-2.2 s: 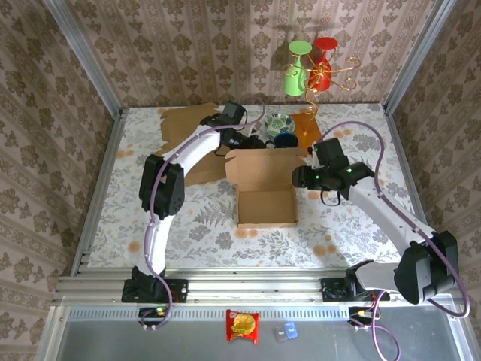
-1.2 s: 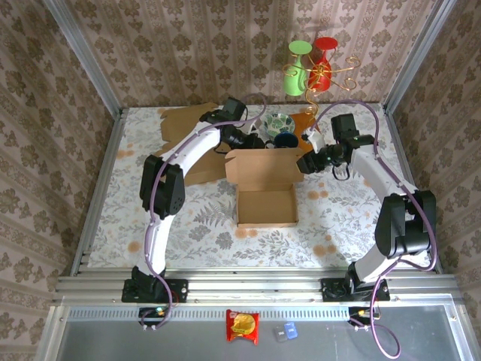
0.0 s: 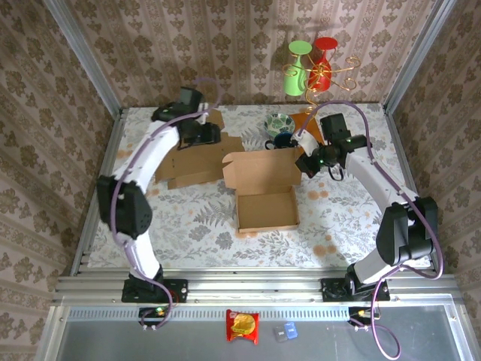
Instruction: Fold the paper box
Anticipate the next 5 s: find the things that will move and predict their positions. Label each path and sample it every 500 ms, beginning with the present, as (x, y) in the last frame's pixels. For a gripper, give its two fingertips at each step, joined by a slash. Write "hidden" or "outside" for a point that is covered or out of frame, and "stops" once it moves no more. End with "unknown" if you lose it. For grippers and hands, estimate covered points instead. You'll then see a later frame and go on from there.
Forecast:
brown cardboard box: (265, 190) (265, 190) (264, 190) (263, 190) (260, 188) (257, 181) (252, 175) (249, 187) (248, 195) (253, 201) (253, 202)
robot's left gripper: (206, 141)/(218, 140) (217, 165)/(226, 170) (229, 167)/(234, 171) (228, 169)/(231, 172) (229, 167)/(229, 167) (226, 156)/(227, 156) (223, 155)/(224, 155) (225, 166)/(226, 166) (221, 174)/(222, 174) (225, 180)/(225, 180) (226, 179)/(227, 179)
robot's right gripper: (297, 164)/(297, 164) (297, 165)/(297, 165) (295, 165)/(295, 165) (295, 165)/(295, 165) (293, 165)/(294, 165) (286, 156)/(287, 156) (279, 157)/(279, 157) (280, 172)/(280, 172) (275, 186)/(277, 186) (271, 198)/(289, 196) (296, 177)/(311, 188)

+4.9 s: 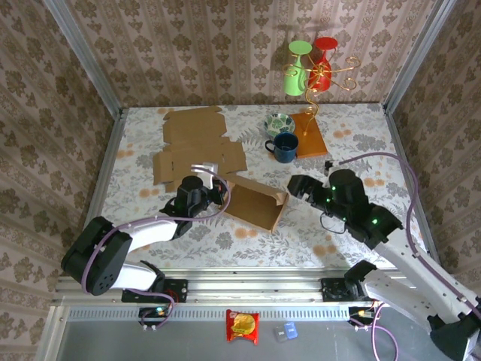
brown cardboard box: (253, 202) (253, 204) (252, 208) (253, 210) stops
robot's left gripper: (226, 179)/(226, 179) (227, 179)/(228, 179) (230, 182)/(230, 182) (229, 184)/(230, 184) (226, 193)/(232, 194) (206, 211)/(221, 210) (193, 177)/(211, 173) (214, 192)/(229, 192) (213, 210)/(227, 210) (220, 209)/(227, 209) (225, 207)/(228, 206)
robot's right gripper: (290, 181)/(307, 189) (285, 185)/(292, 199) (274, 191)/(280, 204) (280, 202)/(287, 218) (277, 205)/(283, 217) (280, 211)/(286, 220) (277, 207)/(288, 222) (276, 213)/(288, 228) (278, 219)/(291, 232) (283, 211)/(295, 221) (277, 207)/(289, 217)

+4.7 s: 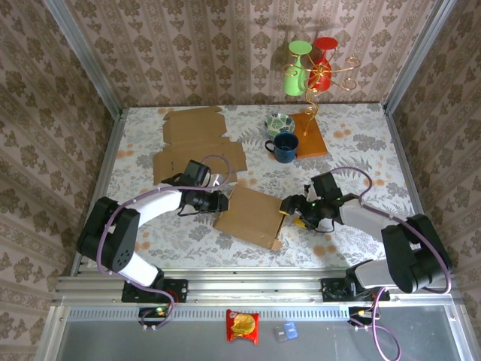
brown cardboard box: (252, 216) (254, 210) (253, 204) (254, 197) (258, 194) (264, 199) (270, 205) (274, 207) (275, 205) stops
robot's left gripper: (224, 208)/(228, 207) (225, 206)/(227, 206) (224, 203)/(225, 202) (215, 194)/(220, 193) (213, 185)/(222, 193) (229, 201)/(233, 225) (241, 206)/(242, 225) (251, 201)/(251, 212) (253, 200)/(255, 210) stops
robot's right gripper: (280, 210)/(293, 220) (278, 211)/(291, 221) (267, 203)/(277, 212) (261, 194)/(267, 202) (272, 187)/(275, 196) (282, 198)/(283, 209) (282, 205)/(284, 217) (289, 199)/(290, 216) (322, 183)/(320, 201) (294, 202)/(300, 216) (280, 195)/(285, 205)

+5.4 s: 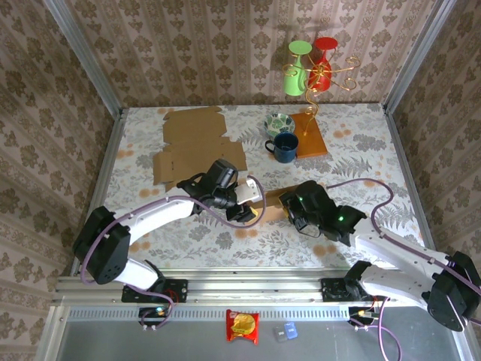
brown cardboard box: (275, 205) (272, 206) (266, 208) (262, 209) (262, 208) (262, 208) (262, 208) (263, 208) (263, 209) (260, 210) (256, 212)
robot's left gripper: (253, 202)/(256, 214) (251, 203)/(253, 213) (242, 205)/(243, 215) (240, 206)/(241, 216) (240, 206)/(241, 216) (240, 206)/(241, 216) (240, 204)/(242, 214) (241, 204)/(243, 213) (241, 204)/(243, 213) (239, 205)/(242, 215) (228, 192)/(239, 215)
robot's right gripper: (281, 200)/(284, 208) (285, 193)/(294, 202) (300, 184)/(315, 183) (292, 195)/(304, 190) (295, 191)/(300, 189) (295, 190)/(296, 190) (295, 192)/(295, 192) (295, 193)/(295, 193) (295, 195)/(296, 195) (293, 196)/(294, 196) (290, 198)/(291, 198)

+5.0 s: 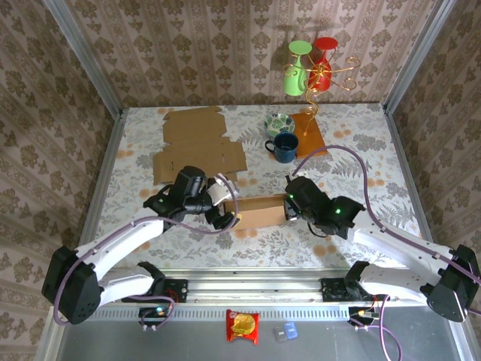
robot's left gripper: (228, 192)/(239, 215) (202, 172)/(224, 190) (202, 185)/(216, 193) (211, 203)/(220, 209) (214, 203)/(218, 206) (218, 202)/(218, 202) (221, 201)/(221, 201) (223, 201)/(223, 201) (222, 207)/(222, 207) stops
robot's right gripper: (290, 198)/(291, 198) (288, 198)/(288, 198) (287, 198)/(288, 198) (287, 198)/(288, 198) (287, 198)/(288, 198) (287, 198)/(288, 198) (287, 197)/(288, 197) (288, 197)/(288, 197) (287, 199)/(288, 199) (285, 201)/(301, 205) (287, 197)/(292, 214)

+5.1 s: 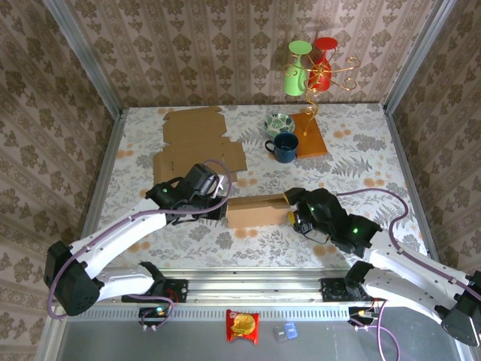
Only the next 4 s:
brown cardboard box: (258, 211) (258, 211) (257, 211) (257, 211) (258, 212) (258, 212) (260, 213) (273, 214) (281, 214)
robot's left gripper: (224, 210)/(225, 210) (224, 209)/(224, 209) (211, 203)/(220, 201) (218, 206)/(226, 199) (220, 212)/(227, 206) (223, 210)/(227, 206) (226, 209)/(230, 207) (239, 213)/(242, 213) (238, 230)/(244, 229)
robot's right gripper: (286, 195)/(289, 212) (286, 196)/(288, 211) (287, 198)/(288, 210) (286, 198)/(288, 210) (287, 200)/(289, 211) (287, 201)/(290, 213) (278, 193)/(282, 214) (287, 207)/(290, 228) (296, 228)/(300, 248)

